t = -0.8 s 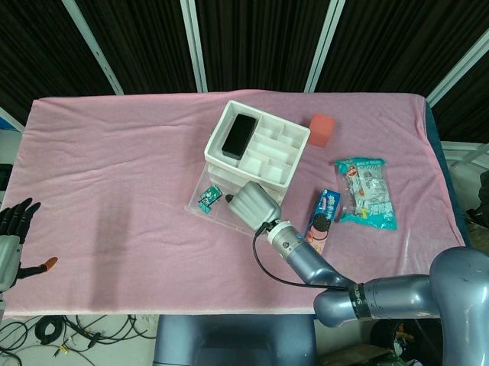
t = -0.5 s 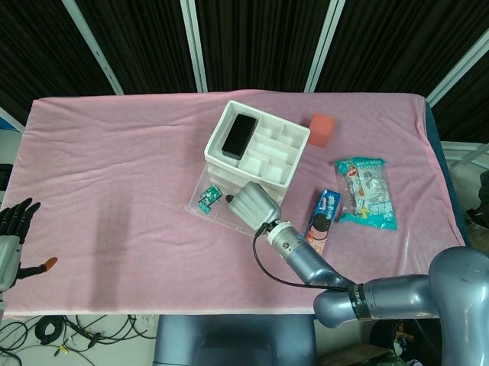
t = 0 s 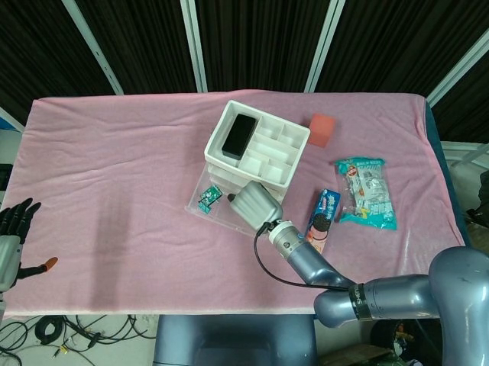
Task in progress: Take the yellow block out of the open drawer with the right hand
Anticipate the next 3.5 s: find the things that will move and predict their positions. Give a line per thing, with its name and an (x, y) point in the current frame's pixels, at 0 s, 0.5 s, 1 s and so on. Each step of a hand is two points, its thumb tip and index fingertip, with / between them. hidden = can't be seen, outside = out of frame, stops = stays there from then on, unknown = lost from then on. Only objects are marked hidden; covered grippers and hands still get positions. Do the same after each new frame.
yellow block: hidden hidden hidden hidden (322, 169) (357, 207) (371, 237) (369, 253)
right hand: (240, 212)/(232, 201) (239, 212)/(232, 201) (238, 211)/(232, 202) (239, 203)/(232, 193) (325, 178)/(316, 160) (361, 215)/(354, 197) (375, 245)/(369, 226) (373, 259)/(363, 230)

